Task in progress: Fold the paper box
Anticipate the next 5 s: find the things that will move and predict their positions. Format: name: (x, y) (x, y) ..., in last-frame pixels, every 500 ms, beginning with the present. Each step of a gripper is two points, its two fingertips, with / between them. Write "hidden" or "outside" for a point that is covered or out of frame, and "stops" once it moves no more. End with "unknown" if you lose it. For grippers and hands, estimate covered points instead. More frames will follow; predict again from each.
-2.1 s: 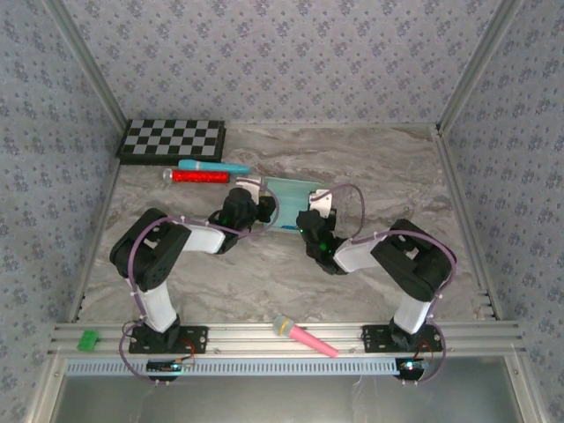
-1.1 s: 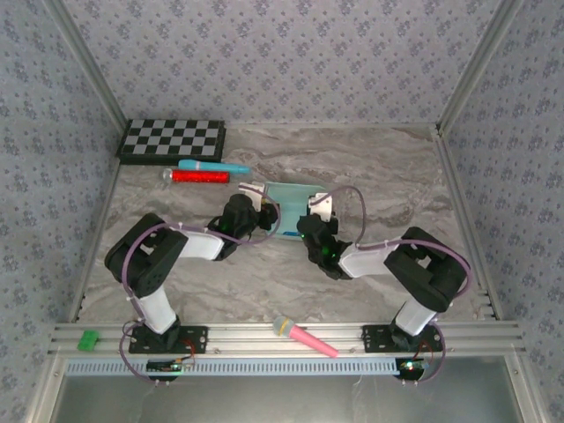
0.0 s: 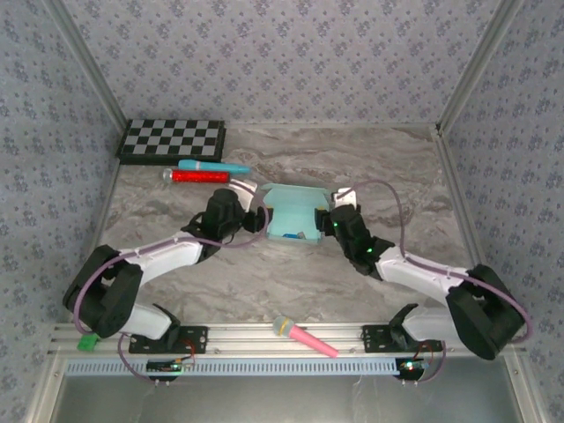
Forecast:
mint green paper box: (296, 213) (296, 213) (296, 213) (296, 213) (296, 213) (296, 211) (295, 206) (293, 199) (291, 194) (291, 196) (291, 200)
robot's left gripper: (250, 200)/(269, 207) (243, 192)/(260, 201) (256, 191)/(267, 198) (260, 195)/(269, 201) (264, 195)/(271, 199) (267, 195)/(269, 196) (267, 188)/(268, 189) (266, 184)/(266, 184) (264, 181)/(264, 181) (265, 185)/(265, 185) (266, 188)/(267, 189)
robot's right gripper: (323, 208)/(345, 206) (333, 217)/(350, 212) (326, 210)/(339, 205) (323, 206)/(333, 202) (322, 203)/(329, 200) (323, 201)/(325, 200) (322, 194)/(323, 193) (318, 181)/(321, 180) (315, 179)/(318, 178) (315, 179)/(318, 179) (315, 186)/(319, 186)

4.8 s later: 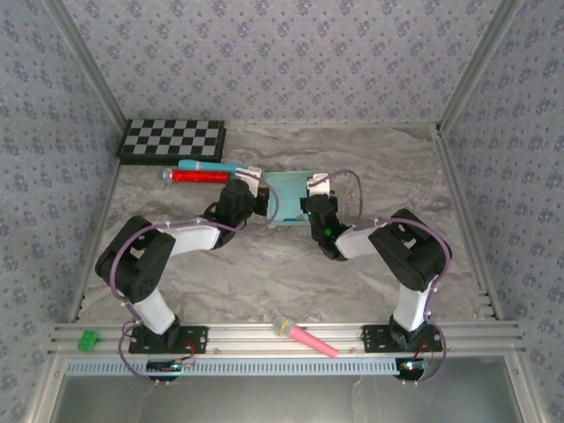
mint green paper box: (291, 198) (292, 204) (293, 208) stops
robot's left gripper: (265, 187)/(266, 187) (267, 192)/(270, 193) (266, 202)/(269, 202) (267, 207)/(270, 208) (267, 210)/(270, 211) (263, 210)/(273, 213) (253, 212)/(273, 218) (237, 213)/(261, 219) (199, 213)/(225, 211) (214, 173)/(236, 171) (247, 183)/(263, 182)
robot's right gripper: (315, 183)/(319, 183) (315, 190)/(320, 190) (311, 196)/(317, 196) (313, 204)/(319, 204) (312, 210)/(320, 210) (313, 215)/(324, 215) (309, 218)/(329, 218) (321, 222)/(344, 224) (352, 226)/(375, 235) (346, 192)/(368, 199) (318, 191)/(336, 193)

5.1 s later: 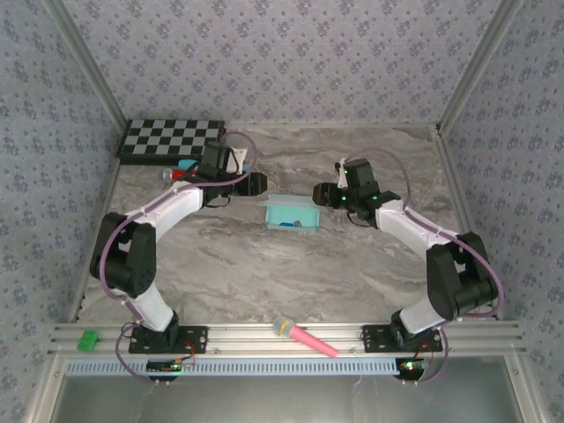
mint green paper box: (293, 212) (293, 212) (293, 215) (292, 214) (288, 218) (286, 219) (286, 219) (290, 222) (293, 224) stops
robot's left gripper: (251, 184)/(265, 184) (261, 195)/(273, 193) (267, 210)/(276, 208) (264, 211)/(270, 210) (260, 229)/(268, 226) (253, 234)/(271, 231) (242, 204)/(263, 207) (257, 206)/(275, 210) (263, 218)/(277, 218) (273, 231)/(285, 230) (270, 226)/(282, 226)
robot's right gripper: (317, 193)/(334, 195) (314, 203)/(329, 205) (313, 210)/(322, 212) (308, 203)/(314, 204) (294, 199)/(300, 198) (301, 194)/(313, 193) (329, 212)/(342, 214) (329, 228)/(341, 232) (316, 227)/(327, 231) (308, 222)/(318, 227) (307, 225)/(316, 229)

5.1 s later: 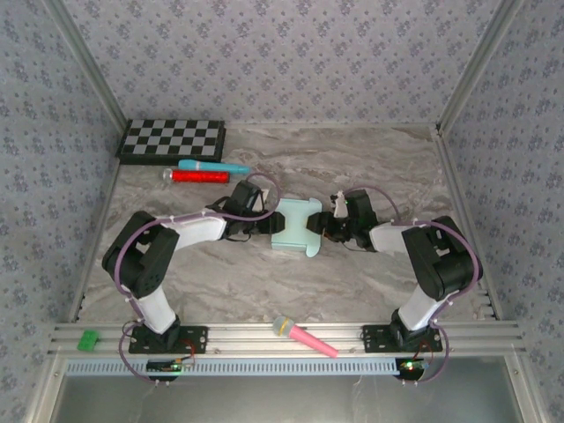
mint green paper box: (296, 226) (295, 226) (293, 221) (290, 216) (288, 212) stops
robot's left gripper: (270, 225)/(283, 224) (271, 222)/(282, 222) (271, 219)/(282, 219) (274, 214)/(285, 213) (269, 218)/(280, 215) (262, 215)/(274, 212) (258, 215)/(270, 212) (263, 208)/(275, 206) (264, 210)/(276, 207) (265, 210)/(276, 207) (257, 203)/(269, 201)
robot's right gripper: (306, 224)/(315, 229) (302, 224)/(309, 229) (299, 220)/(307, 223) (294, 214)/(304, 215) (283, 203)/(294, 204) (280, 194)/(291, 194) (301, 194)/(313, 196) (290, 201)/(301, 205) stops

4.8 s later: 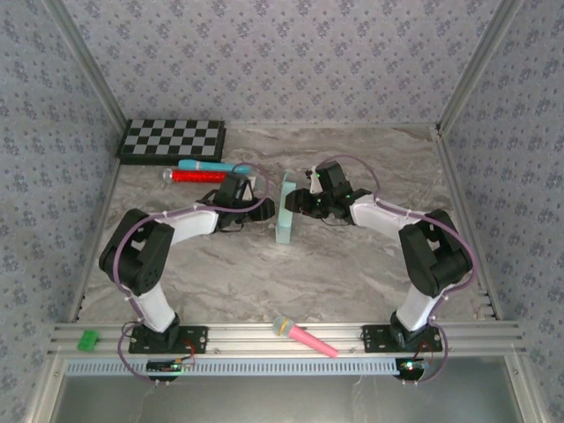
robot's left gripper: (260, 210)/(272, 208) (255, 192)/(272, 191) (267, 185)/(287, 186) (271, 192)/(294, 197) (269, 194)/(291, 204) (274, 199)/(291, 211) (271, 200)/(282, 210) (277, 200)/(284, 212) (283, 206)/(283, 220) (282, 198)/(283, 223) (276, 173)/(285, 204)
robot's right gripper: (287, 204)/(298, 208) (292, 194)/(303, 197) (304, 215)/(315, 218) (286, 227)/(296, 230) (285, 225)/(295, 229) (331, 222)/(343, 228) (341, 223)/(352, 229) (343, 222)/(355, 229) (344, 224)/(356, 230) (344, 224)/(356, 231) (337, 214)/(350, 218)

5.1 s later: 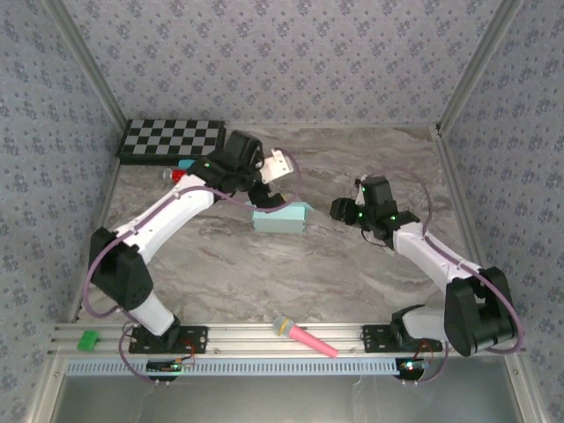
robot's left gripper: (268, 169)/(282, 198) (212, 178)/(238, 183) (231, 201)/(246, 201) (239, 201)/(251, 201) (244, 204)/(253, 203) (246, 207)/(254, 206) (249, 208)/(255, 208) (249, 208)/(255, 208) (249, 209)/(255, 209) (249, 211)/(255, 211) (249, 215)/(253, 215)
robot's right gripper: (334, 209)/(347, 212) (315, 199)/(329, 200) (308, 207)/(322, 207) (305, 210)/(318, 211) (305, 211)/(316, 211) (304, 210)/(315, 210) (300, 210)/(310, 210) (296, 209)/(306, 209) (295, 209)/(305, 209) (298, 212)/(305, 212) (302, 214)/(305, 214)

